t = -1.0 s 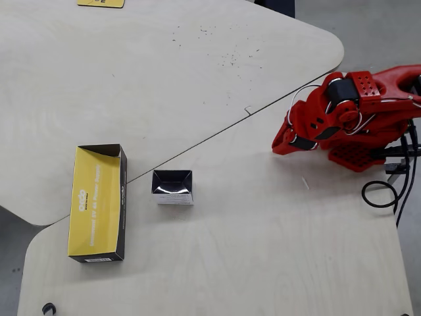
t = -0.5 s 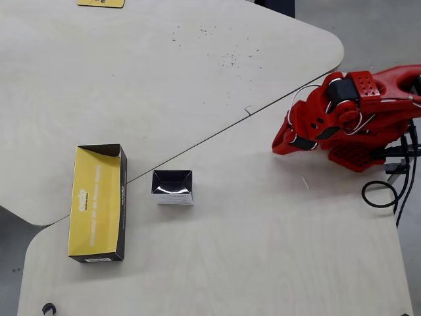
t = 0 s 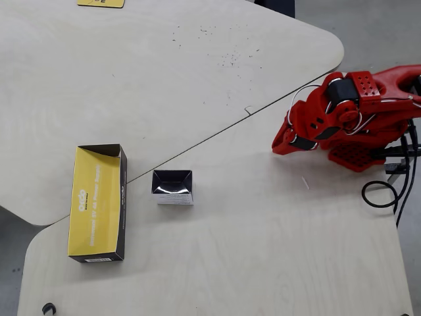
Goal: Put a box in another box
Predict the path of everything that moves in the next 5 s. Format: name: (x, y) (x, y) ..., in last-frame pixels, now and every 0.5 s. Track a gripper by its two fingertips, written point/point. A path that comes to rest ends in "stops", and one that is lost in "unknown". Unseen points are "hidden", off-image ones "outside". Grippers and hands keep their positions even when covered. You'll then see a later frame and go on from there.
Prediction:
gripper: (274, 150)/(274, 150) (274, 150)/(274, 150) (274, 150)/(274, 150) (274, 150)/(274, 150) (274, 152)/(274, 152) (223, 102)/(215, 109) (170, 119)/(151, 141) (173, 146)/(167, 182) (170, 159)/(169, 196) (171, 167)/(170, 202) (173, 173)/(171, 200)

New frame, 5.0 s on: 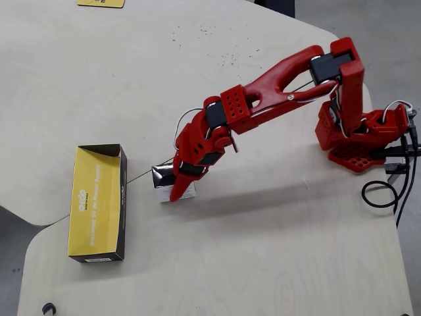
small black and white box: (174, 182) (165, 174) (142, 177) (120, 180) (105, 184) (102, 189) (100, 196) (99, 208) (104, 200) stops
gripper: (173, 173)/(171, 200) (163, 166)/(160, 186) (114, 129)/(103, 143) (110, 171)/(96, 183) (114, 192)/(101, 205) (104, 196)/(88, 206) (104, 191)/(86, 198) (108, 191)/(81, 203) (128, 164)/(104, 185) (196, 121)/(184, 135) (254, 131)/(254, 131)

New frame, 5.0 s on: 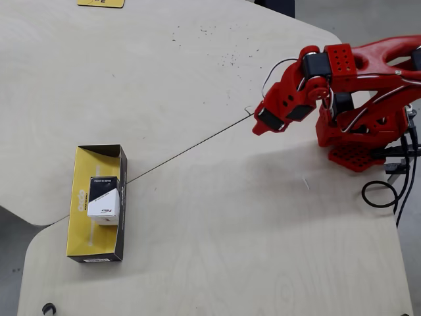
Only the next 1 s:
gripper: (254, 131)/(254, 131) (269, 139)/(269, 139) (273, 140)/(273, 140)

